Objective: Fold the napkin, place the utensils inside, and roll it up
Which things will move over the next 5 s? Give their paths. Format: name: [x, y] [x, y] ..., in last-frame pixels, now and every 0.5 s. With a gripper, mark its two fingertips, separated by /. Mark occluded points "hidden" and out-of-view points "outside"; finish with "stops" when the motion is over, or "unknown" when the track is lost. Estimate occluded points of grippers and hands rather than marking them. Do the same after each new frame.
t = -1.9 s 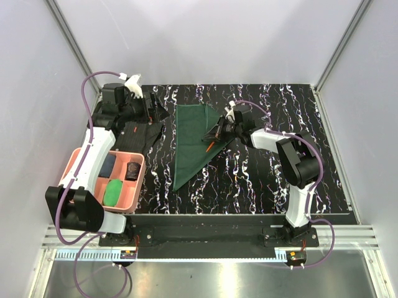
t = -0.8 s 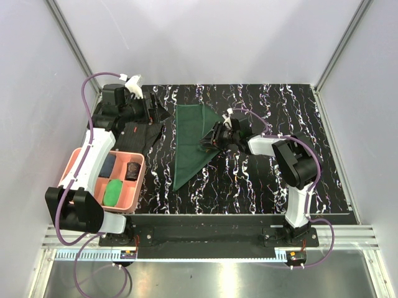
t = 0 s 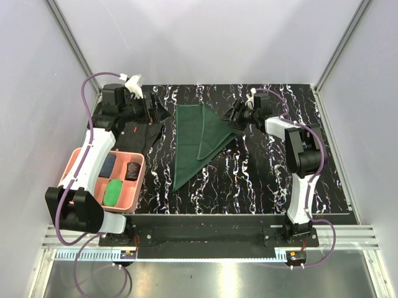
dark green cloth napkin: [198, 139] [198, 139] [198, 139] [198, 139] [198, 140] [210, 147] [225, 154] [228, 156] stops
left gripper: [163, 125]/[171, 115] [163, 125]/[171, 116] [164, 126]/[172, 117] [164, 127]/[173, 118] [164, 130]/[173, 120] [171, 159]/[182, 150] [169, 177]/[179, 165] [170, 183]/[177, 175] [169, 184]/[173, 179] [169, 183]/[170, 181] [183, 180]/[185, 177]
right gripper: [221, 117]/[231, 126] [226, 124]/[235, 132] [233, 123]/[240, 130] [237, 125]/[242, 131] [237, 132]/[240, 135] [247, 155]/[250, 158] [261, 165]/[265, 173] [264, 162]/[269, 176] stops

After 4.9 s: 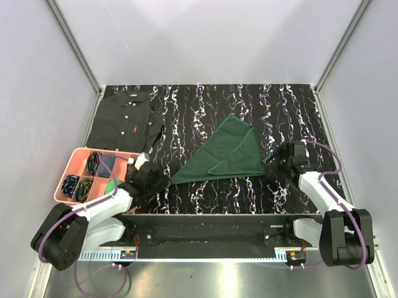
dark green cloth napkin: [228, 156] [233, 153] [237, 151] stops
left gripper: [169, 183]/[170, 181] [217, 171]/[218, 169] [251, 168]/[253, 166] [258, 171]/[259, 169] [260, 170]/[262, 168] [262, 170]/[264, 168] [258, 177]/[269, 164] [243, 168]/[252, 158] [227, 158]/[233, 151] [212, 148]/[215, 145] [211, 148]/[213, 144]
right gripper: [262, 161]/[268, 176] [263, 158]/[271, 173] [268, 155]/[277, 170] [271, 156]/[279, 170] [271, 157]/[279, 171] [271, 158]/[279, 171] [272, 158]/[279, 170] [269, 159]/[276, 170] [266, 160]/[273, 169] [263, 161]/[270, 168] [263, 161]/[269, 168]

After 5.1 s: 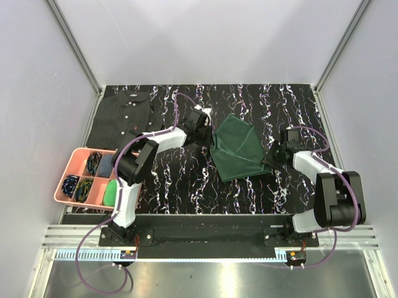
left gripper: [211, 148]/[213, 144] [215, 146]/[217, 143] [218, 143]/[220, 140] [221, 139]/[223, 136] [221, 138]/[226, 134] [218, 139]/[228, 132] [210, 141]/[221, 135] [205, 153]/[215, 147] [203, 169]/[213, 163] [206, 169]/[212, 165] [208, 168]/[213, 165]
right gripper: [262, 161]/[269, 168] [265, 161]/[270, 168] [267, 160]/[272, 167] [269, 159]/[273, 167] [269, 158]/[273, 167] [265, 156]/[271, 166] [264, 159]/[270, 167] [262, 165]/[267, 171] [256, 170]/[261, 176] [254, 171]/[259, 178] [254, 167]/[259, 178]

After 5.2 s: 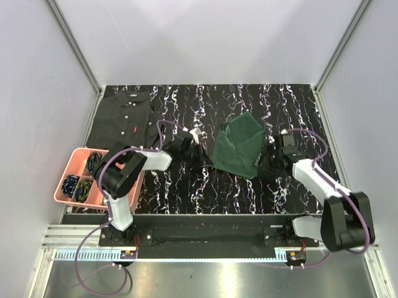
dark green cloth napkin: [239, 147] [238, 147] [236, 147] [235, 147] [234, 147] [230, 151] [223, 159] [223, 162] stops
left gripper: [210, 167]/[213, 165] [207, 164]/[210, 161] [203, 160]/[206, 158] [202, 158]/[205, 156] [200, 159]/[204, 154] [186, 155]/[193, 146] [182, 165]/[192, 156] [189, 172]/[198, 163] [191, 169]/[199, 160] [191, 171]/[195, 166] [185, 175]/[195, 169]
right gripper: [254, 165]/[259, 178] [213, 164]/[218, 176] [199, 160]/[205, 172] [199, 161]/[205, 171] [200, 163]/[205, 172] [201, 169]/[205, 174] [207, 178]/[210, 179] stops

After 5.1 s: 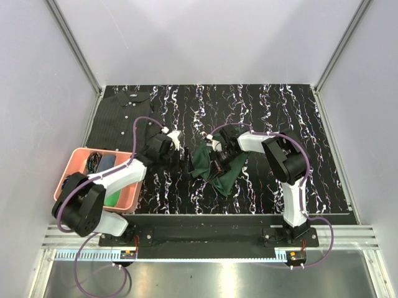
left gripper: [185, 175]/[195, 169] [186, 182]/[197, 175] [190, 181]/[201, 175] [192, 176]/[199, 170] [189, 166]/[195, 162] [189, 166]/[198, 160] [191, 169]/[197, 165] [193, 167]/[201, 162] [193, 168]/[201, 161] [191, 167]/[199, 160] [191, 165]/[196, 161]

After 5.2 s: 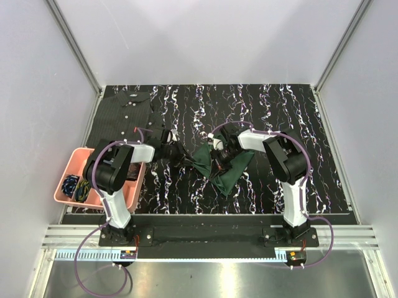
dark green cloth napkin: [224, 162] [220, 158] [219, 162] [218, 163] [217, 163] [215, 163] [214, 165] [214, 168] [215, 167] stops
left gripper: [191, 165]/[195, 161] [187, 166]/[190, 163] [185, 169]/[188, 166] [184, 170]/[186, 167] [182, 169]/[185, 166] [179, 168]/[182, 164] [175, 163]/[180, 159] [173, 152]/[181, 147] [178, 159]/[187, 154] [183, 168]/[191, 165] [184, 168]/[191, 165]
right gripper: [208, 179]/[211, 179] [205, 169]/[212, 172] [197, 166]/[207, 173] [193, 173]/[204, 185] [188, 177]/[201, 189] [189, 178]/[199, 188] [192, 180]/[199, 187] [199, 181]/[203, 184] [199, 181]/[203, 182] stops

